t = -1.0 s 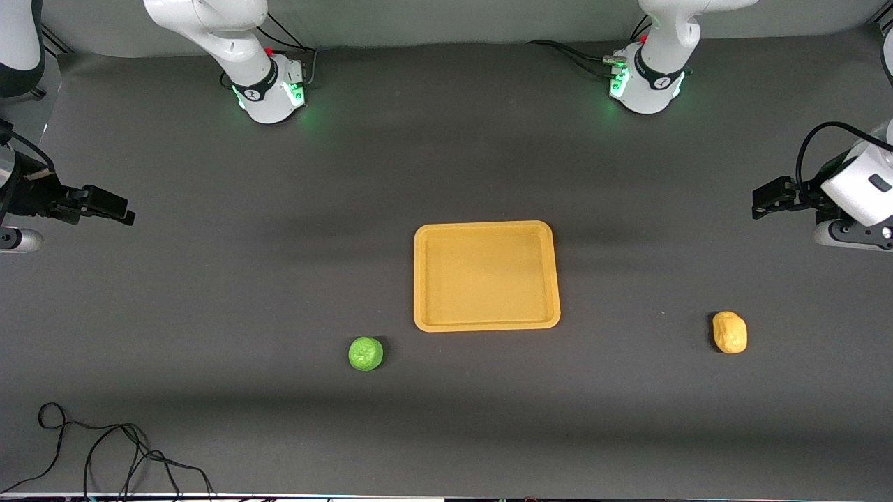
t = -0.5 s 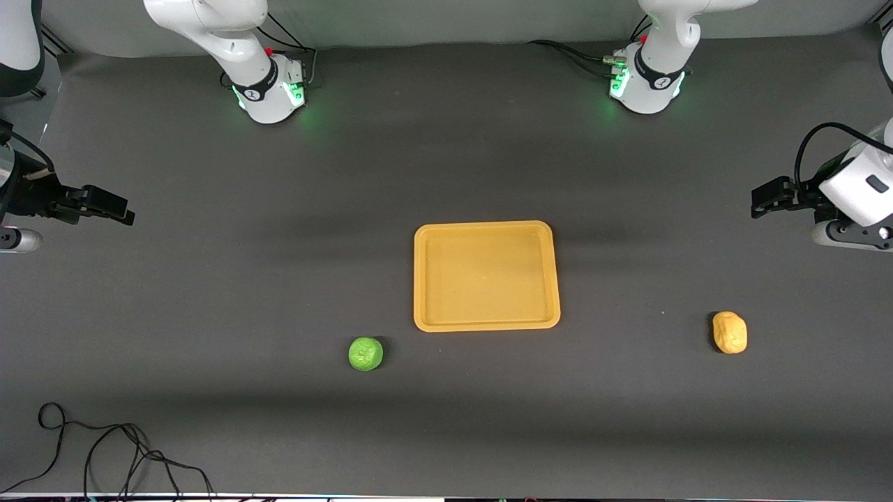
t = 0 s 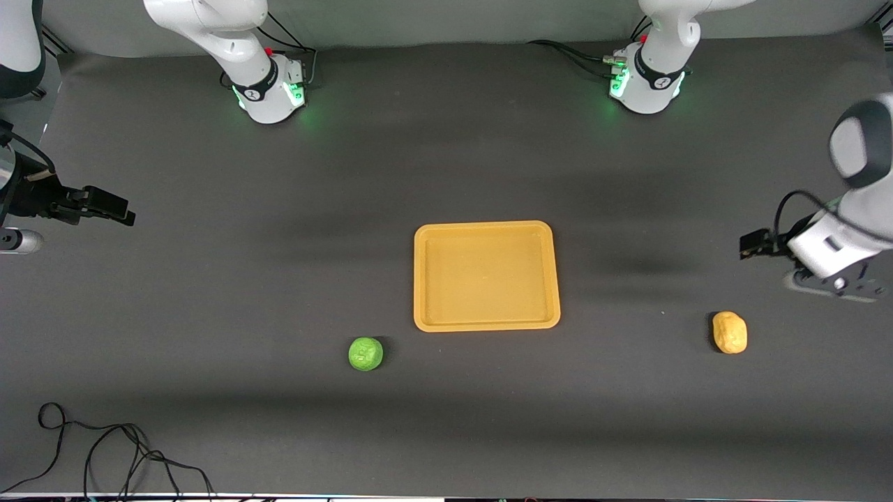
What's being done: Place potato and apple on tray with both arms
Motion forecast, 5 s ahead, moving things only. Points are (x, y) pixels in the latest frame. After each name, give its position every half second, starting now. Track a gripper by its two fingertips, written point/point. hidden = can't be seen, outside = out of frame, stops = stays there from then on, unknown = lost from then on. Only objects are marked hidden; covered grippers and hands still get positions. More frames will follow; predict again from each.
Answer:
green apple: (366, 354) (366, 354) (366, 354) (366, 354) (366, 354) (366, 354) (363, 354) (351, 354) (339, 354) (310, 316) (329, 256)
yellow potato: (730, 332) (730, 332) (730, 332) (691, 330) (637, 312) (580, 291) (534, 273) stops
robot's left gripper: (745, 254)/(796, 262) (721, 299)/(763, 308) (709, 322)/(745, 332) (691, 331)/(714, 335) (607, 305)/(630, 304) (543, 287)/(565, 284) (523, 276)/(545, 274) (523, 274)/(544, 272) (518, 274)/(553, 271) (565, 279)/(606, 276) (680, 273)/(729, 272)
robot's right gripper: (81, 219)/(131, 221) (81, 221)/(131, 222) (133, 253)/(185, 249) (283, 303)/(333, 298) (314, 329)/(359, 328) (337, 352)/(376, 351) (341, 355)/(379, 353) (348, 355)/(374, 354) (323, 353)/(351, 353) (294, 318)/(326, 319) (297, 251)/(332, 251)

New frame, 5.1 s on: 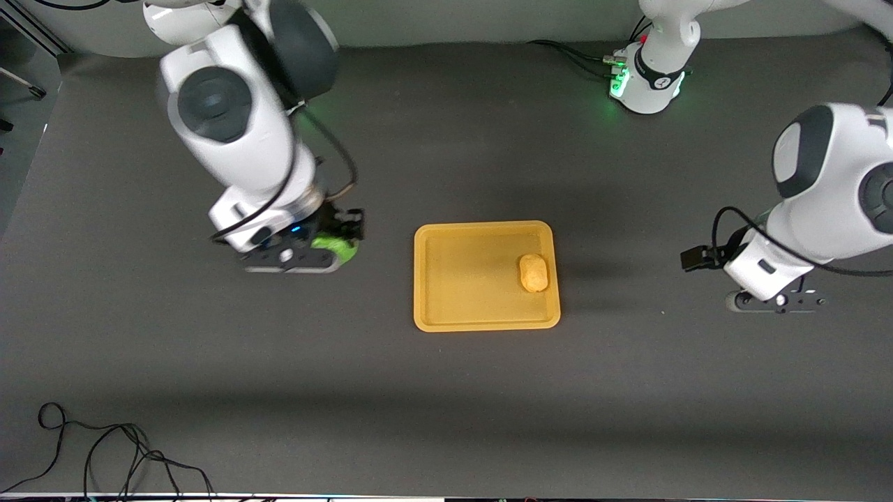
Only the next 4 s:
green apple: (333, 245) (414, 235) (477, 239) (481, 268) (480, 278) stops
robot's left gripper: (688, 267)/(738, 267) (746, 242)/(803, 237) (805, 207)/(866, 205) (799, 180)/(862, 180) (798, 182)/(860, 182) (801, 186)/(863, 186) stops
robot's right gripper: (315, 242)/(350, 243) (427, 200)/(460, 204) (463, 238)/(492, 242) (468, 269)/(493, 272) (466, 275)/(494, 278) (452, 252)/(494, 259) (345, 202)/(398, 210) (168, 202)/(222, 207) (78, 215)/(132, 217)

